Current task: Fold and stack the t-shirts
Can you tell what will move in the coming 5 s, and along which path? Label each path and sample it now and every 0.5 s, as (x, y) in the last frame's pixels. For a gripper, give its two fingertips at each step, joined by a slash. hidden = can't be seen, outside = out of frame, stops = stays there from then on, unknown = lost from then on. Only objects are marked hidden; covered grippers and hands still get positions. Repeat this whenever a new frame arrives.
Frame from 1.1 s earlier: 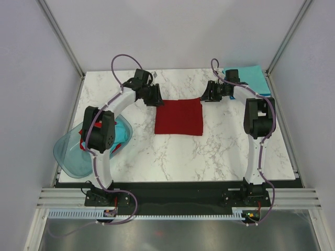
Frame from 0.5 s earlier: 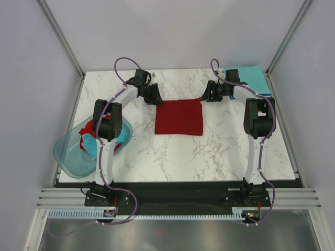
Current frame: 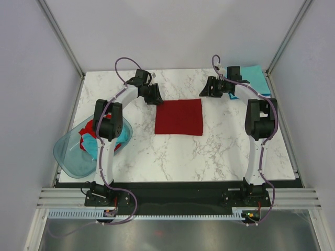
folded dark red t-shirt: (179, 117) (179, 117) (179, 116) (180, 116) (180, 116) (180, 116) (180, 116) (192, 113) (210, 106) (229, 96) (235, 89)
robot's left gripper: (160, 104)/(163, 103) (160, 104)/(163, 103) (159, 104)/(163, 103) (158, 102)/(163, 101) (160, 90)/(165, 89) (151, 105)/(156, 104) (146, 121)/(151, 121) (145, 122)/(150, 123) (146, 123)/(151, 123) stops
robot's right gripper: (200, 95)/(206, 96) (198, 100)/(203, 100) (201, 102)/(201, 102) (201, 101)/(203, 101) (199, 97)/(206, 98) (194, 106)/(202, 105) (198, 107)/(201, 107) (205, 106)/(205, 106) (227, 93)/(227, 93) (244, 77)/(244, 77) (251, 68)/(251, 68)

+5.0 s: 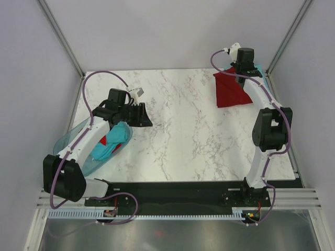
folded dark red t-shirt: (235, 89) (240, 86) (242, 83) (242, 81) (242, 81) (244, 82) stops
robot's left gripper: (147, 124)/(152, 124) (147, 124)/(152, 124) (147, 124)/(152, 125) (147, 124)/(152, 125) (147, 124)/(152, 125) (147, 124)/(152, 125) (147, 126)/(152, 126) (149, 118)/(154, 120) (144, 115)/(154, 122) (141, 122)/(151, 130) (140, 124)/(150, 132)
robot's right gripper: (251, 68)/(251, 68) (258, 67)/(258, 67) (259, 65)/(259, 65) (262, 61)/(262, 61) (263, 65)/(263, 65) (265, 65)/(266, 65) (261, 67)/(275, 69) (230, 73)/(249, 76) (225, 109)/(242, 112) (226, 116)/(242, 119) (225, 117)/(241, 120)

